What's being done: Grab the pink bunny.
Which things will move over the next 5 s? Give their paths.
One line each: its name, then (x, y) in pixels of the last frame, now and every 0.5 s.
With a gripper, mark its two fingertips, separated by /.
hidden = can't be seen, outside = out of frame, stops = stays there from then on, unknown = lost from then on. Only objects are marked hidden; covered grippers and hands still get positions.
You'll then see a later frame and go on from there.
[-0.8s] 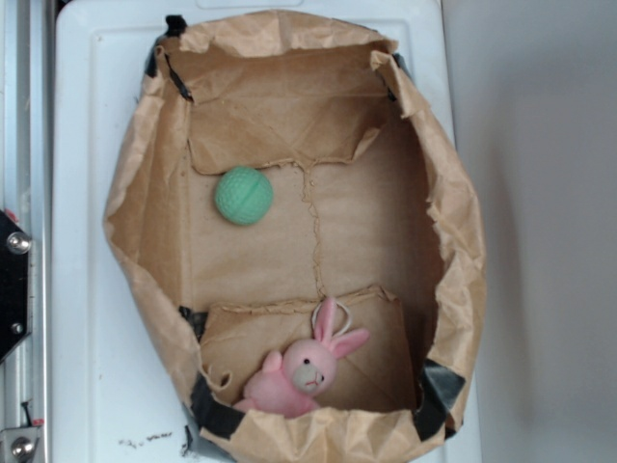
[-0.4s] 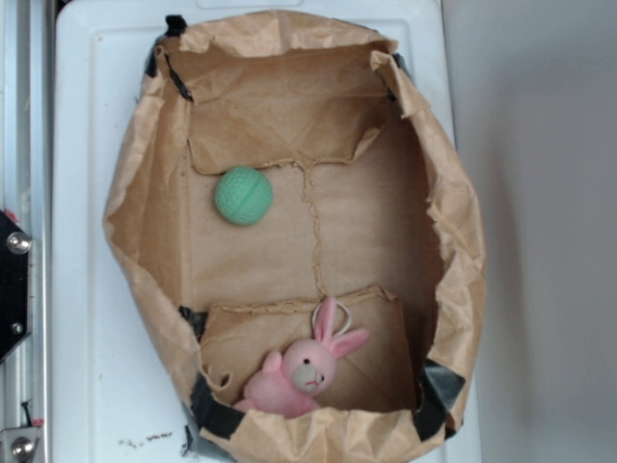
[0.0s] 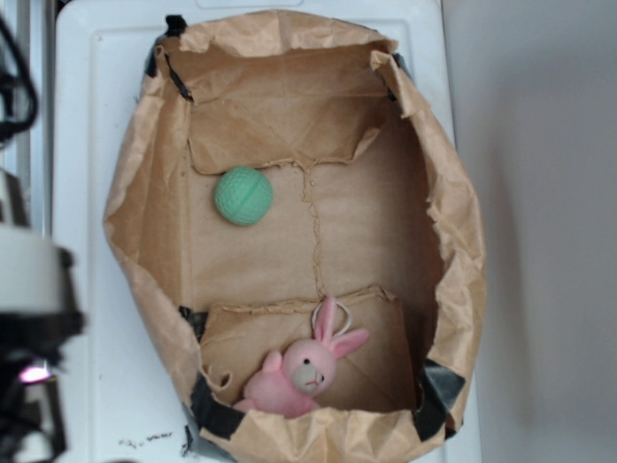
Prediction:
black robot gripper: outside outside (308, 179)/(329, 412) (324, 163)/(322, 376) (284, 179)/(294, 384) (263, 190)/(284, 388) (274, 214)/(301, 397) (289, 242)/(320, 410) (295, 258)/(326, 424) (291, 271)/(317, 432) (285, 291)/(301, 446)

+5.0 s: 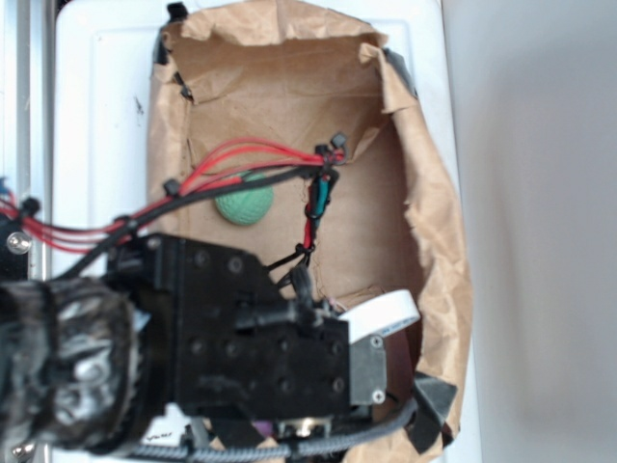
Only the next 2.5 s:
pink plush bunny: (296, 373) hidden hidden hidden (322, 318) (306, 286)
black robot gripper: (285, 291)/(301, 446) (296, 311)/(307, 423) (307, 342)/(312, 394) (310, 340)/(318, 391) (334, 306)/(344, 359) (334, 257)/(342, 317)

